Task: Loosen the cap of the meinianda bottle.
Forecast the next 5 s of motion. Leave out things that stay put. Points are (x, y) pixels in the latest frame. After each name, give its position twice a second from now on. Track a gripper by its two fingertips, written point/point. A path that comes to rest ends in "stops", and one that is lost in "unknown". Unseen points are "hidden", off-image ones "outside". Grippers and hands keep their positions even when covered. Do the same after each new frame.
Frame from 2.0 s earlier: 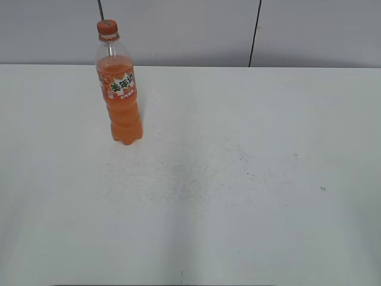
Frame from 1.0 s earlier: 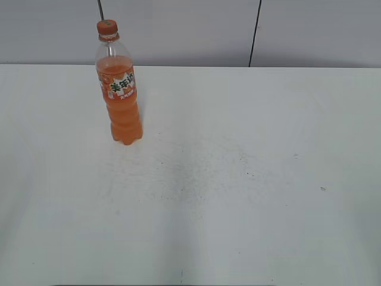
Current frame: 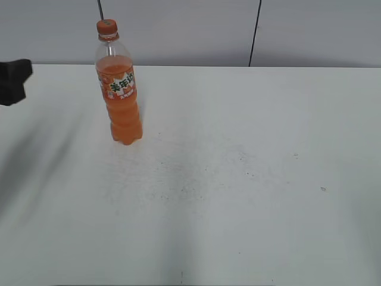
orange Meinianda soda bottle: (119, 89) (119, 89) (119, 89) (119, 89) (120, 89) (124, 84) (145, 84) (185, 108) (191, 124) (192, 130) (193, 131)
orange bottle cap: (107, 27) (107, 27) (107, 27) (107, 27) (109, 27) (120, 21) (142, 17) (186, 40) (193, 61) (194, 68) (194, 70)
robot's left gripper: outside/(28, 71) (59, 93)/(76, 107) (89, 85)/(98, 104) (125, 94)/(130, 110) (138, 101)/(141, 112) (140, 98)/(143, 109) (160, 101)/(163, 113) (201, 123)/(204, 139) (208, 137)/(212, 154) (208, 144)/(212, 160) (208, 146)/(212, 163)

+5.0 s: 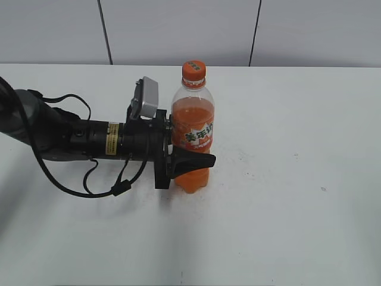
robot's right gripper: outside outside outside outside (380, 45)/outside (258, 24)/(295, 33) (199, 40)/(239, 51) (180, 55)/(221, 62) (172, 64)/(211, 70) (184, 68)/(204, 70) (188, 75)/(200, 64)

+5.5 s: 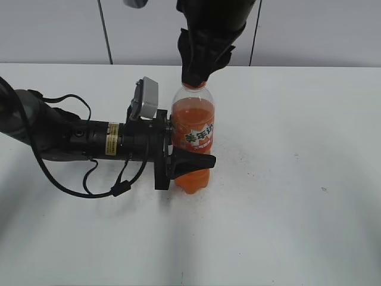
orange bottle cap: hidden hidden (359, 87) (352, 111) (343, 143) (334, 175) (330, 180) (327, 184) stops
robot's left gripper: (209, 146)/(212, 163) (209, 146)/(212, 163) (209, 146)/(212, 163) (209, 146)/(212, 163) (209, 146)/(212, 163) (209, 146)/(212, 163) (209, 146)/(212, 163) (209, 146)/(212, 163) (208, 146)/(212, 170) (211, 116)/(215, 142) (212, 46)/(217, 78)
robot's right gripper: (193, 75)/(197, 60) (213, 29)/(223, 14) (325, 64)/(343, 59) (366, 157)/outside (323, 167)/(337, 170) (325, 174)/(340, 176) (324, 180)/(343, 182) (319, 171)/(348, 175) (325, 128)/(354, 132) (329, 118)/(359, 123) (339, 94)/(370, 98)

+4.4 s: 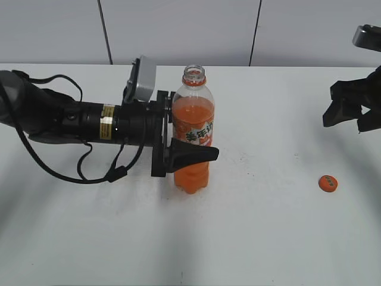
robot's left gripper: (210, 127)/(214, 153) (213, 65)/(217, 96) outside/(181, 28) outside/(78, 3) outside/(22, 69) outside/(21, 107) outside outside stops
robot's right gripper: (328, 121)/(358, 125) (336, 104)/(366, 108) (365, 40)/outside (380, 30)/outside outside outside outside outside stops

